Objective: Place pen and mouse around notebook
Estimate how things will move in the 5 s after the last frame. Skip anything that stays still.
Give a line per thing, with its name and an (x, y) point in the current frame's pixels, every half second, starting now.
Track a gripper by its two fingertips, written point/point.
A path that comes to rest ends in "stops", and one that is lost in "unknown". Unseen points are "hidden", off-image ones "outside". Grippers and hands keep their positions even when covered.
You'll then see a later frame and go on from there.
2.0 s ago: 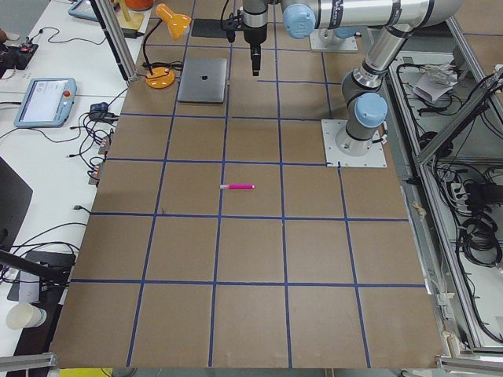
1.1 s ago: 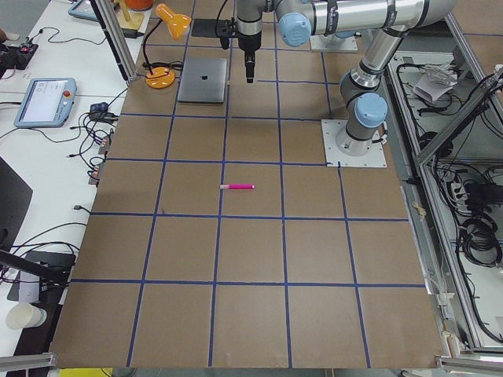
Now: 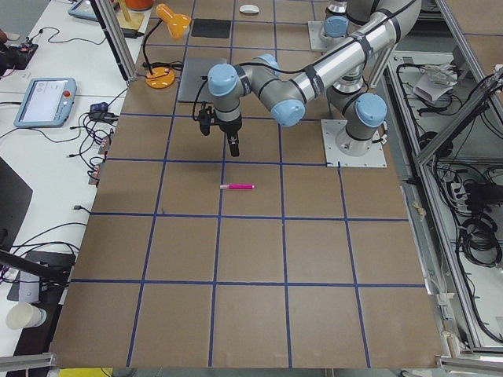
pink pen: (237, 187) (237, 187) (237, 187) (237, 187) (237, 187) (236, 187) (235, 187) (234, 183) (231, 159) (227, 135) (224, 111)
white computer mouse: (249, 9) (249, 9) (249, 9) (249, 9) (249, 9) (247, 7) (245, 4) (227, 0) (222, 8) (218, 16) (215, 24)
robot's left gripper: (236, 156)/(233, 136) (231, 181)/(230, 161) (233, 188)/(232, 169) (234, 191)/(233, 172) (234, 192)/(234, 176) (234, 191)/(234, 181) (232, 189)/(232, 185) (232, 187)/(231, 183) (227, 175)/(225, 172) (221, 146)/(219, 144) (225, 115)/(222, 113)
robot's right gripper: outside outside (246, 7)/outside (247, 10)/(247, 0) (249, 13)/(249, 4) (250, 14)/(250, 6) (246, 8)/(246, 2) (228, 4)/outside (216, 20)/(217, 13) (216, 28)/(217, 21) (213, 23)/(214, 13)

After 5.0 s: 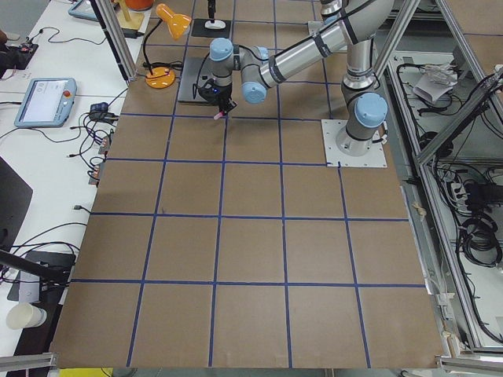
pink pen: (224, 112) (231, 98) (239, 84) (243, 78) (244, 78) (245, 79) stops
robot's left gripper: (225, 115)/(222, 113) (235, 95)/(232, 94) (242, 85)/(239, 84) (245, 82)/(242, 81) (246, 80)/(243, 80) (246, 82)/(243, 81) (251, 84)/(237, 79) (246, 88)/(235, 78) (239, 89)/(234, 76) (231, 85)/(230, 69) (235, 80)/(236, 64)
robot's right gripper: (213, 23)/(215, 13) (214, 14)/(214, 3) (228, 2)/outside outside outside stops

